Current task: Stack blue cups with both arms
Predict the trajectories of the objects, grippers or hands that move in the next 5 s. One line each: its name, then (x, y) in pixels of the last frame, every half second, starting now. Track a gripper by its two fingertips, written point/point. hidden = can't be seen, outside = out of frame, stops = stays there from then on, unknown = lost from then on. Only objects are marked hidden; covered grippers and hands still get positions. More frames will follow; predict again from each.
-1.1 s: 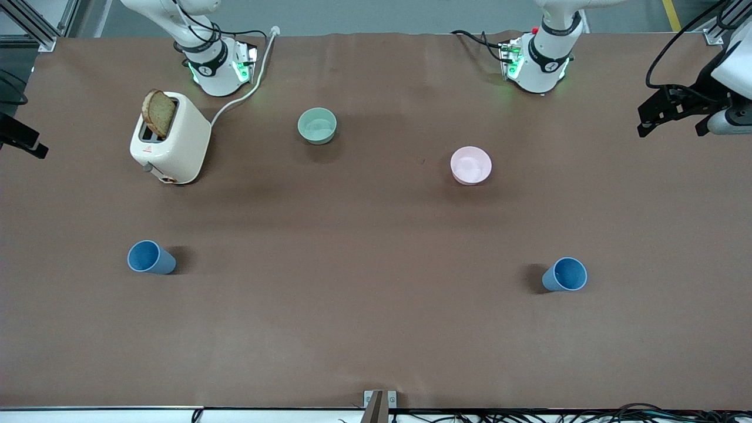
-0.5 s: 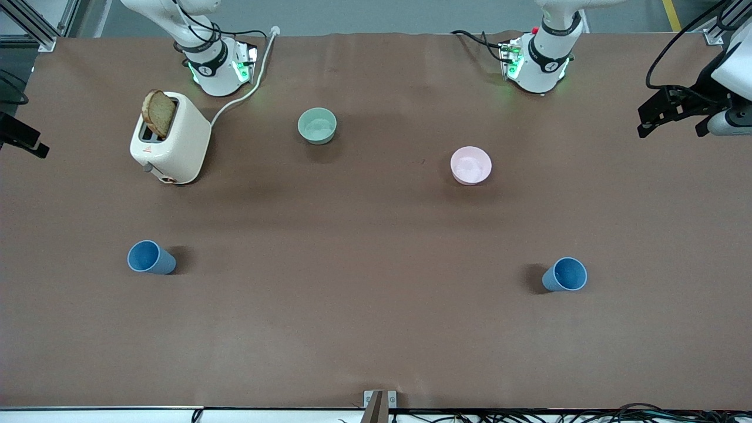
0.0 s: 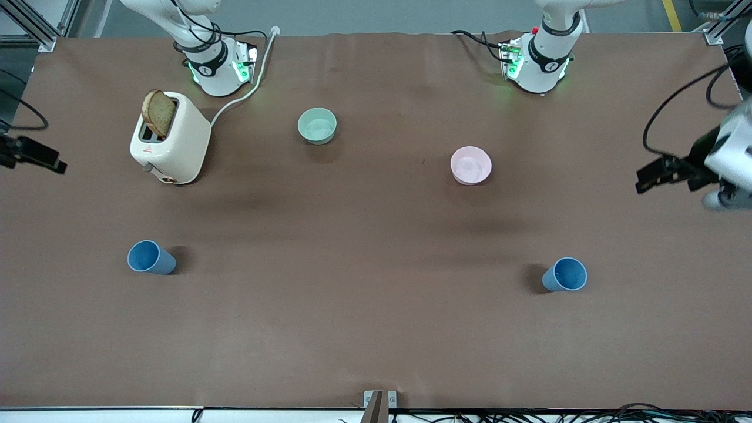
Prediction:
blue cup: (150, 257) (150, 257) (150, 257) (150, 257) (151, 258) (153, 258) (170, 254) (227, 248) (254, 245) (272, 240) (313, 221)
blue cup: (565, 275) (565, 275) (565, 275) (565, 275) (564, 276) (561, 277) (515, 266) (423, 228) (379, 212) (366, 209) (369, 209)
robot's left gripper: (641, 189)/(690, 186) (611, 257)/(651, 252) (588, 276)/(622, 266) (573, 275)/(603, 264) (575, 271)/(588, 266) (574, 272)/(576, 272) (533, 264)/(535, 263) (426, 218)/(427, 217) (385, 199)/(387, 199) (370, 206)/(383, 203) (413, 235)/(448, 220)
robot's right gripper: (18, 165)/(64, 170) (78, 243)/(117, 244) (98, 252)/(133, 251) (106, 254)/(141, 253) (124, 258)/(146, 256) (137, 260)/(138, 260) (146, 255)/(147, 255) (215, 247)/(217, 247) (247, 242)/(248, 242) (248, 242)/(250, 243) (298, 221)/(300, 222)

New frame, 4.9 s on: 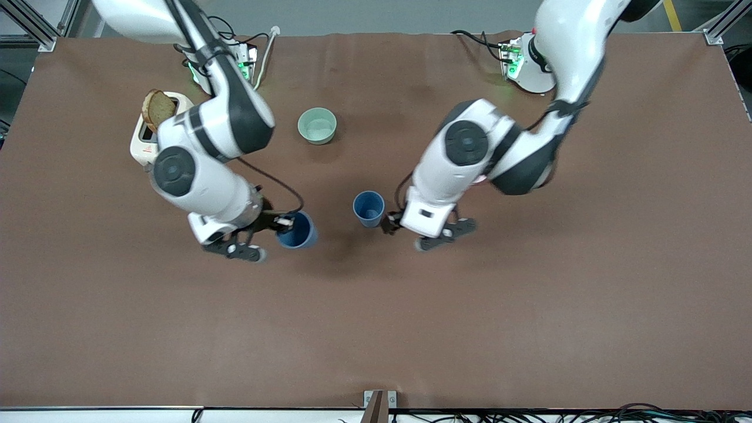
blue cup: (296, 230) (368, 190) (369, 190) (371, 191) (372, 193) (373, 196) (372, 202) stops
robot's left gripper: (390, 229)/(421, 217) (529, 230)/(570, 218) (639, 185)/(692, 180) (665, 148)/(722, 147) (642, 123)/(697, 124) (639, 118)/(694, 119) (638, 120)/(692, 121) stops
robot's right gripper: (280, 230)/(282, 230) (353, 188)/(355, 189) (355, 186)/(356, 187) (355, 191)/(357, 191) (358, 190)/(360, 190) (357, 193)/(359, 194) (354, 195)/(362, 196) (326, 197)/(359, 204) (193, 184)/(231, 202) (68, 160)/(111, 176) outside/(23, 143)

